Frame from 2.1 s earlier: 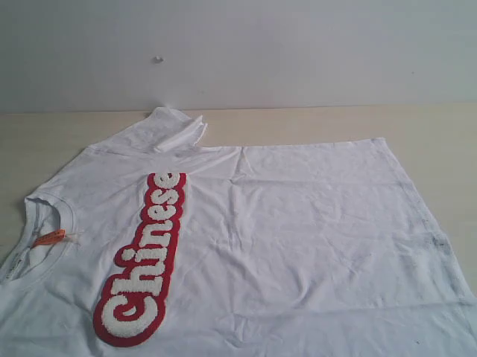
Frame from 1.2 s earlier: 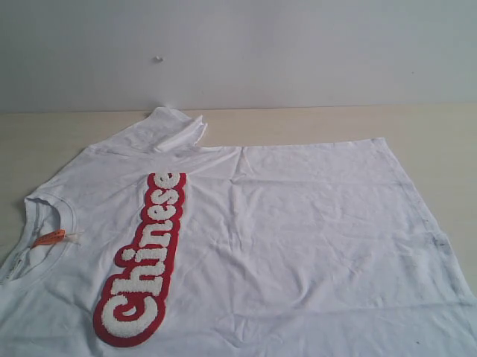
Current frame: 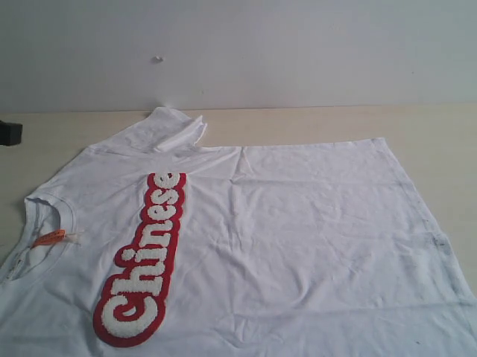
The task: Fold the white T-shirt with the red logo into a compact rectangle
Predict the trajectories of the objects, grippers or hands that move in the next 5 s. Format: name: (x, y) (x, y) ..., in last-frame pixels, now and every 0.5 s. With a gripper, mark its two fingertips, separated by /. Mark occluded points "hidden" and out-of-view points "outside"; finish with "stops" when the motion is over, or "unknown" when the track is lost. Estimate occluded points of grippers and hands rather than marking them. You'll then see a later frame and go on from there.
robot's left gripper: outside (67, 149)/(67, 150) (81, 145)/(82, 145) (47, 221)/(48, 221) (54, 194)/(38, 253) (19, 174)/outside (33, 218)/outside (40, 226)/(6, 284) (41, 228)/(7, 284) (38, 225)/(3, 281) (38, 225)/(3, 281)
robot's right gripper: outside (409, 123)/(409, 123) (388, 126)/(388, 126) (406, 143)/(406, 143) (408, 188)/(408, 188) (409, 186)/(409, 186) (406, 184)/(406, 184) (403, 217)/(403, 217) (418, 222)/(418, 222) (417, 222)/(417, 219) (410, 216)/(413, 194)

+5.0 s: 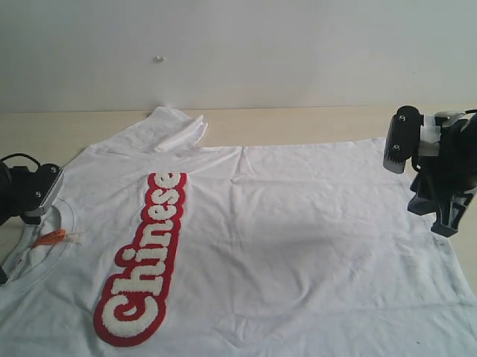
robot's right gripper: (410, 216)/(413, 194) (413, 218)/(413, 197) (413, 218)/(414, 197) (434, 264)/(421, 201) (445, 256)/(416, 194) (440, 245)/(414, 190) (438, 249)/(410, 199) (444, 254)/(417, 205) (437, 247)/(413, 198) (436, 253)/(413, 204) (435, 253)/(413, 203)

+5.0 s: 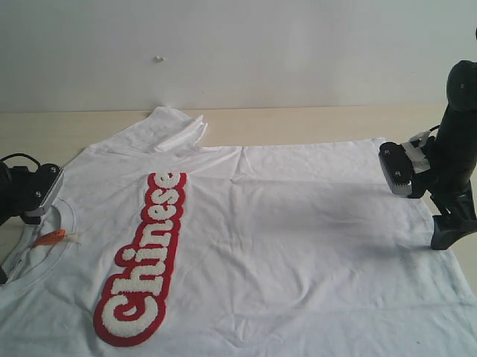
robot's left gripper: (38, 225)/(3, 281) (38, 225)/(3, 281) (39, 225)/(4, 281) (39, 224)/(5, 281) (40, 224)/(7, 280) (39, 229)/(9, 278) (12, 263)/(9, 267) stops
robot's right gripper: (435, 253)/(413, 203) (435, 253)/(413, 204) (435, 252)/(413, 203) (435, 252)/(413, 203) (435, 252)/(413, 203) (435, 252)/(413, 203) (435, 252)/(413, 203) (435, 252)/(413, 203) (435, 252)/(413, 203) (431, 251)/(410, 202) (401, 230)/(399, 202)

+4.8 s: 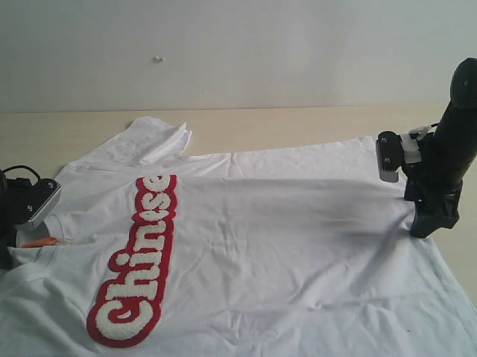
white T-shirt with red logo: (223, 254) (221, 252) (221, 250) (221, 250) (221, 250) (221, 250) (219, 249) (204, 174) (200, 141) (205, 143) (202, 150)
robot's left gripper: (10, 265)/(8, 268) (9, 265)/(7, 268) (9, 265)/(7, 268) (9, 265)/(7, 268) (9, 265)/(7, 268) (13, 274)/(10, 277) (26, 227)/(25, 230) outside outside outside outside
robot's right gripper: (412, 239)/(407, 204) (394, 216)/(395, 192) (396, 205)/(397, 203) (395, 204)/(395, 203) (395, 204)/(395, 203) (388, 202)/(388, 201) (401, 201)/(401, 200) (440, 106)/(441, 104) (468, 35)/(469, 33) outside outside

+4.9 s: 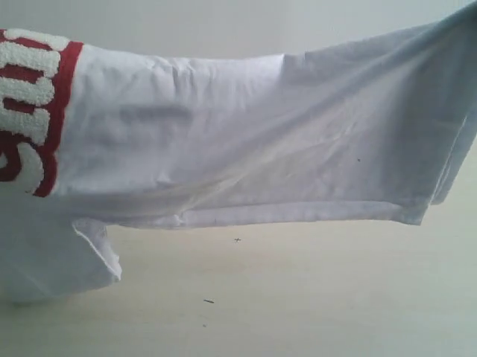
white T-shirt with red logo: (209, 145) (178, 170) (153, 191) (155, 194) (156, 194) (178, 199) (205, 205) (228, 210) (229, 209) stops
robot's left gripper: outside outside outside outside (50, 225)/(50, 225) (90, 258)/(91, 259) (109, 196)/(110, 196) (109, 178)/(109, 178) (157, 175)/(158, 175) (181, 185)/(182, 185) (175, 170)/(175, 170)
robot's right gripper: outside (420, 150)/(422, 149) (374, 108)/(396, 106) (342, 126)/(342, 126) (323, 181)/(323, 181) (385, 182)/(386, 182) (287, 160)/(287, 160) (353, 176)/(353, 176) (224, 157)/(224, 157) (232, 175)/(232, 175) (226, 166)/(226, 166)

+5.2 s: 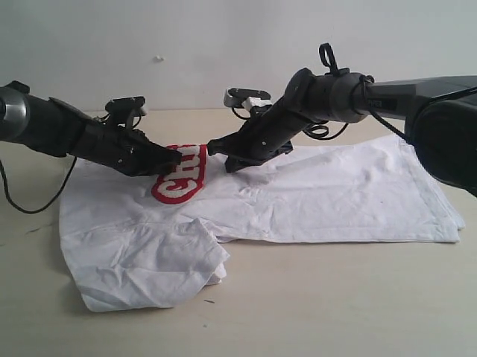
white T-shirt with red logo: (233, 208) (233, 208) (233, 208) (233, 208) (233, 208) (233, 208) (234, 206) (234, 207) (236, 205) (242, 200) (247, 195)
robot's left gripper: (172, 174)/(172, 174) (165, 155)/(166, 155) (133, 138)/(133, 138) (126, 152)/(126, 152) (64, 195)/(93, 194) (148, 281)/(173, 316) (173, 264)/(198, 302) (168, 263)/(194, 306) (174, 270)/(187, 290) (171, 233)/(172, 237) (172, 188)/(172, 192)
robot's right gripper: (226, 170)/(226, 170) (228, 149)/(228, 149) (265, 136)/(268, 136) (359, 164)/(365, 164) (367, 144)/(374, 144) (360, 147)/(367, 147) (358, 150)/(365, 150) stops

